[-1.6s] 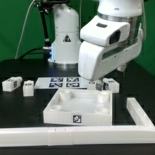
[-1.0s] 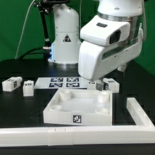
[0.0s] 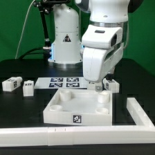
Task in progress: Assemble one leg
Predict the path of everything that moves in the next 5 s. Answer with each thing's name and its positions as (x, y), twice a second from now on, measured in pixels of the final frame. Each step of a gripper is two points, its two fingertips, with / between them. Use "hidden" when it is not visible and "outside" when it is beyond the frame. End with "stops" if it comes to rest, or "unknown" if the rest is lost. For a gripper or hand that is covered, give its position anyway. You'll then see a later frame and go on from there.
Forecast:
white square tabletop: (80, 106) (80, 106) (80, 106) (79, 106) (77, 107) (77, 108) (81, 110) (93, 113) (101, 114) stops
gripper: (101, 90)/(108, 81) (94, 95)/(97, 85) (88, 100)/(92, 90) (88, 103)/(92, 93) (90, 98)/(90, 97) (90, 98)/(91, 97) (92, 100)/(92, 99) (94, 102)/(94, 101) (103, 103)/(103, 102) (103, 104)/(103, 102) (104, 107)/(102, 100)

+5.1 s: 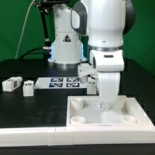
gripper: (104, 108)/(101, 99) (104, 109)/(101, 98) (101, 90)/(101, 81) (98, 91)/(104, 83) (94, 89)/(109, 83) (101, 87)/(118, 82) (99, 85)/(117, 81) (102, 82)/(119, 80) (102, 85)/(119, 83) (103, 86)/(119, 84) (107, 86)/(115, 84)

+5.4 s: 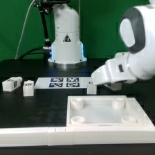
white table leg with tags: (113, 83) (114, 78) (116, 72) (118, 72) (122, 71) (125, 73) (125, 77) (129, 83) (127, 88) (124, 93) (130, 97)
gripper: (108, 84)/(115, 83) (111, 70)/(118, 69) (113, 73)/(121, 72) (112, 74)/(120, 73) (118, 69)/(128, 68) (120, 73)/(129, 72) (118, 76)/(128, 75) (122, 84)/(134, 82) (117, 86)/(129, 84) (117, 94)/(128, 92) (122, 97)/(133, 95)

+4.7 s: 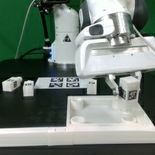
white table leg with tags: (129, 95) (131, 99) (130, 103) stops
gripper: (121, 95)/(133, 93) (123, 100)/(134, 98) (122, 103)/(134, 102) (116, 104)/(139, 101) (116, 101)/(142, 97) (116, 93)/(142, 89) (116, 95)/(141, 89) (117, 97)/(142, 90) (123, 95)/(135, 92) (122, 94)/(136, 93) (124, 93)/(136, 94)

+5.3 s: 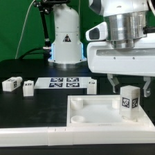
gripper: (121, 93)/(141, 95) (118, 95)/(149, 94) (118, 99)/(144, 95) (124, 99)/(139, 95) (123, 98)/(137, 97) (123, 98)/(136, 99) (119, 98)/(140, 101) (117, 97)/(148, 96) (120, 99)/(147, 95) (121, 100)/(138, 95) (124, 99)/(134, 96)

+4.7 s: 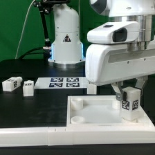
gripper: (125, 99)/(134, 96) (123, 99)/(135, 97) (122, 98)/(135, 98) (120, 97)/(136, 99) (118, 96)/(149, 97) (120, 100)/(146, 96) (124, 100)/(141, 96) (125, 99)/(139, 98) (123, 98)/(136, 100) (121, 97)/(136, 101) (115, 98)/(146, 101)

